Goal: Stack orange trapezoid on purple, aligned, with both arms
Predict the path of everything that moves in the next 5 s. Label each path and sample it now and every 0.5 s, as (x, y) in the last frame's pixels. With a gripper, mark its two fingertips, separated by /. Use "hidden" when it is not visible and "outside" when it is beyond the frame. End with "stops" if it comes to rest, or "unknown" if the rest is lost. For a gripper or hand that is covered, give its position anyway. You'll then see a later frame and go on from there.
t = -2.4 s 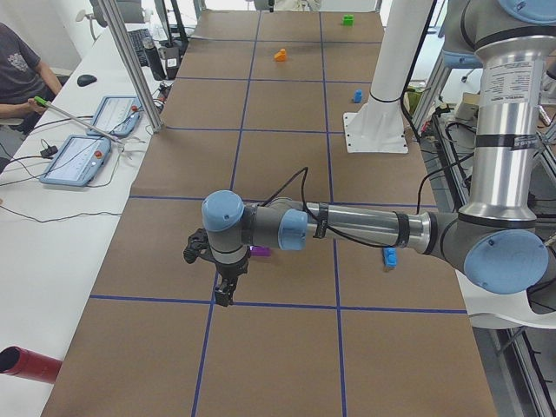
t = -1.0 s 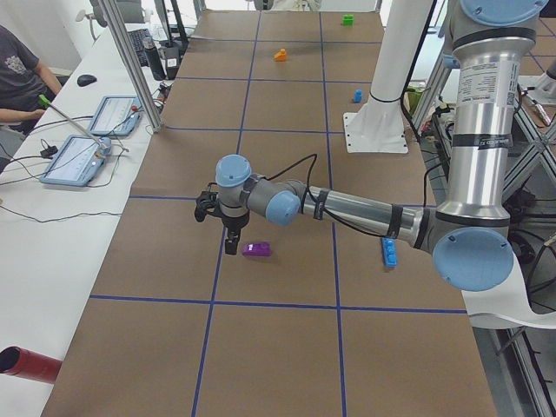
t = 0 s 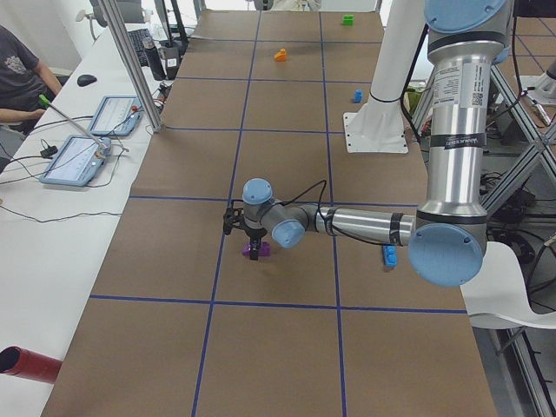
purple trapezoid block: (256, 249) (255, 243) (254, 235) (254, 198) (255, 160) (256, 130) (258, 124) stops
robot's left gripper: (254, 258)/(257, 236) (257, 257)/(259, 243) (255, 241)/(256, 233) (248, 198)/(251, 191) (251, 152)/(255, 146) (257, 129)/(261, 125) (257, 129)/(262, 125) (261, 129)/(265, 125) (256, 125)/(267, 116) (244, 111)/(255, 99) (242, 104)/(253, 92)
robot's right gripper: (265, 14)/(266, 8) (266, 14)/(266, 9) (265, 14)/(266, 9) (266, 15)/(266, 9) (267, 17)/(267, 11) (267, 18)/(268, 13) (267, 18)/(268, 13) (267, 18)/(268, 14) (267, 18)/(268, 13) (263, 22)/(264, 17) (271, 37)/(272, 31)

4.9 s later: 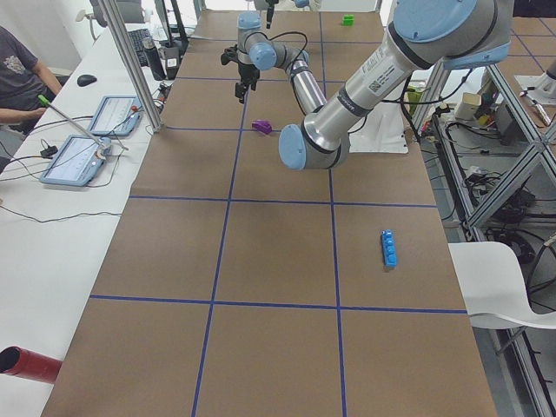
orange trapezoid block: hidden hidden hidden hidden hidden hidden hidden hidden (253, 64) (254, 85) (259, 101)
robot's left gripper: (242, 104)/(253, 92) (243, 106)/(254, 94) (243, 106)/(254, 95) (244, 107)/(254, 95) (244, 108)/(255, 96) (244, 108)/(255, 96) (244, 107)/(255, 95) (234, 111)/(246, 99) (213, 158)/(227, 145) (207, 220)/(222, 201) (208, 250)/(222, 229)
robot's right gripper: (269, 34)/(271, 29) (277, 49)/(277, 42) (282, 58)/(281, 50) (283, 61)/(282, 53) (282, 63)/(281, 57) (282, 63)/(281, 58) (280, 62)/(279, 59) (264, 56)/(265, 53) (249, 70)/(252, 67) (252, 89)/(255, 86) (254, 106)/(258, 102)

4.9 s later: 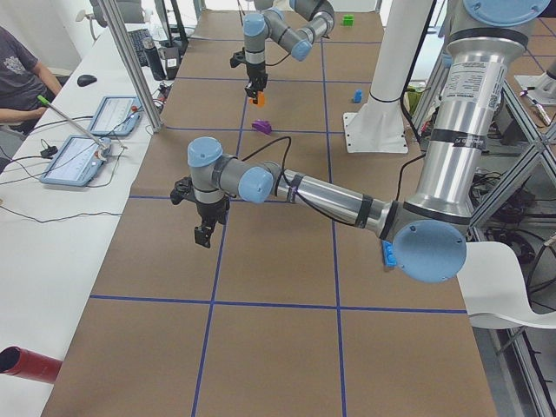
orange trapezoid block: (259, 100) (261, 105) (263, 110) (265, 114) (264, 117) (264, 119) (264, 120) stops
robot's left gripper: (207, 245)/(222, 224) (211, 260)/(224, 238) stops
robot's right gripper: (254, 103)/(258, 100) (256, 114)/(262, 110) (260, 117)/(265, 113) (261, 119)/(266, 115) (260, 121)/(265, 118) (259, 123)/(264, 120) (259, 123)/(265, 120) (259, 123)/(265, 120) stops

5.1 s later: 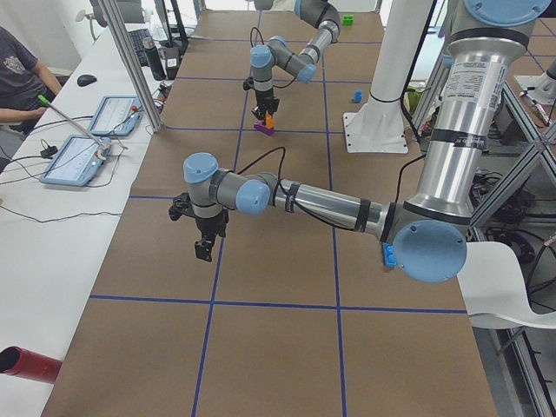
robot's left gripper: (209, 260)/(222, 238) (209, 260)/(222, 238) (208, 260)/(222, 238) (208, 259)/(222, 238) (208, 260)/(222, 238) (209, 262)/(223, 240) (211, 264)/(224, 241) (212, 266)/(225, 243) (213, 282)/(226, 257) (221, 299)/(233, 271) (223, 299)/(234, 271)
robot's right gripper: (263, 125)/(268, 122) (263, 125)/(268, 122) (263, 126)/(269, 123) (260, 126)/(269, 120) (243, 103)/(259, 97) (239, 60)/(249, 51) (248, 31)/(251, 22) (261, 18)/(261, 10) (265, 18)/(263, 11) (267, 19)/(268, 12) (268, 19)/(270, 13)

